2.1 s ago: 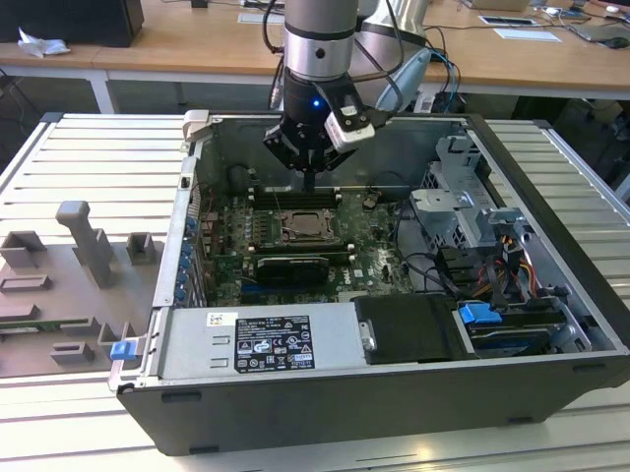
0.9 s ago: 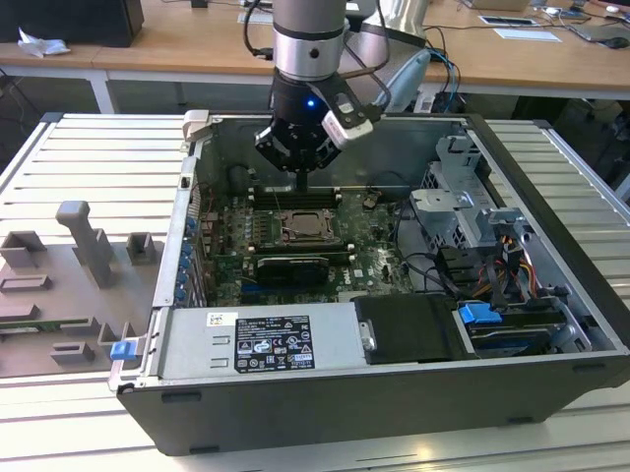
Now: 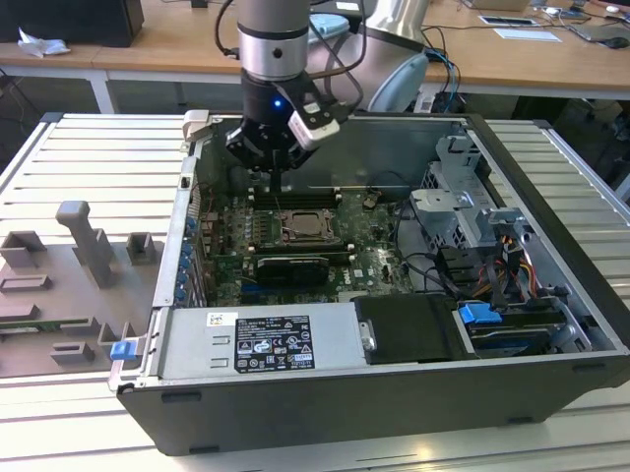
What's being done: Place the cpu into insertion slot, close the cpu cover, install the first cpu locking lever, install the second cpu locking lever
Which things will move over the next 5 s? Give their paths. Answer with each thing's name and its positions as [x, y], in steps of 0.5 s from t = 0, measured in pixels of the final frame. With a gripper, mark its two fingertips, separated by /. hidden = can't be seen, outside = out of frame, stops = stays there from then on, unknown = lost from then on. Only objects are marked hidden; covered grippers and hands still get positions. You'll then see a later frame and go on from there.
thin metal CPU locking lever: [278, 202] [278, 202] [278, 202] [279, 201] [281, 200] [285, 200] [299, 201] stops
gripper: [275, 192]/[275, 192] [266, 193]/[265, 193] [263, 192]/[263, 192] [263, 189]/[263, 189] [267, 188]/[266, 188] [278, 189]/[278, 189] [294, 190]/[294, 190] [299, 189]/[299, 189] [299, 189]/[299, 189] [299, 187]/[298, 187] [301, 192]/[301, 192]

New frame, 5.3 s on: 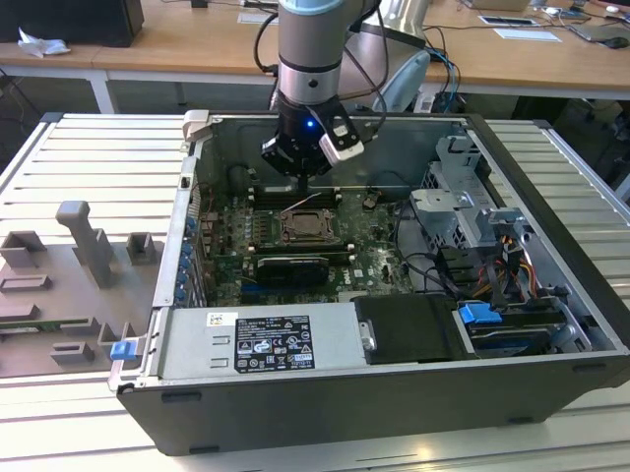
gripper: [302, 192]/[302, 192] [302, 193]/[302, 193] [303, 195]/[302, 195] [303, 196]/[303, 196] [304, 198]/[304, 198] [305, 197]/[305, 197] [309, 199]/[309, 199] [312, 200]/[312, 200] [314, 203]/[313, 203] stops

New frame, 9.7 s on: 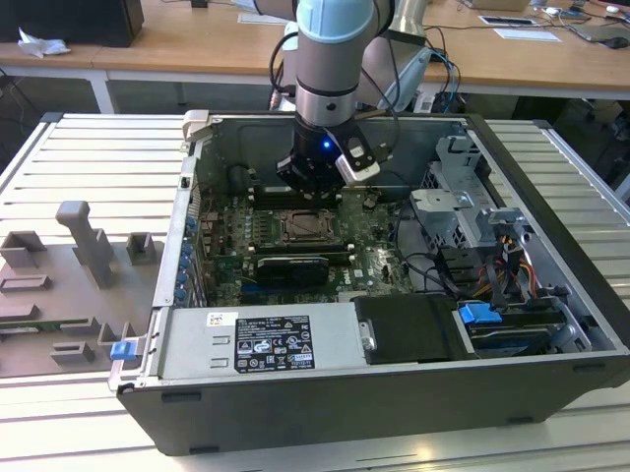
gripper: [315, 208]/[315, 208] [315, 206]/[315, 206] [316, 198]/[316, 198] [317, 201]/[316, 201] [317, 205]/[317, 205] [318, 201]/[318, 201] [318, 202]/[318, 202] [319, 205]/[318, 205] [319, 208]/[319, 208] [319, 215]/[319, 215] [319, 221]/[319, 221]

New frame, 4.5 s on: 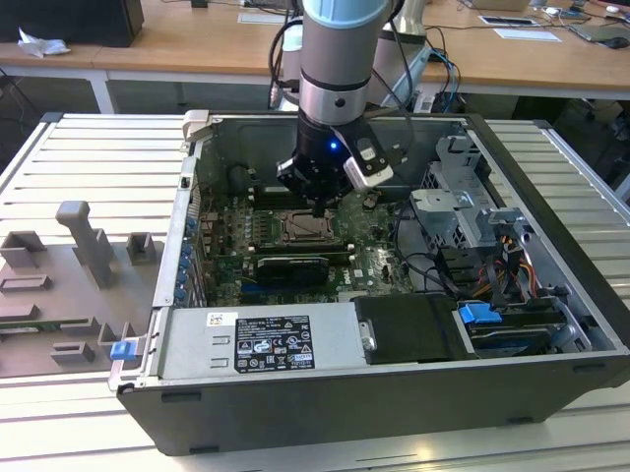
gripper: [319, 215]/[319, 215] [319, 221]/[319, 221] [319, 228]/[319, 228] [307, 233]/[307, 233] [302, 234]/[302, 234] [302, 235]/[302, 235] [301, 237]/[301, 237] [300, 238]/[299, 238] [296, 242]/[296, 242] [291, 243]/[291, 243] [288, 242]/[287, 242]

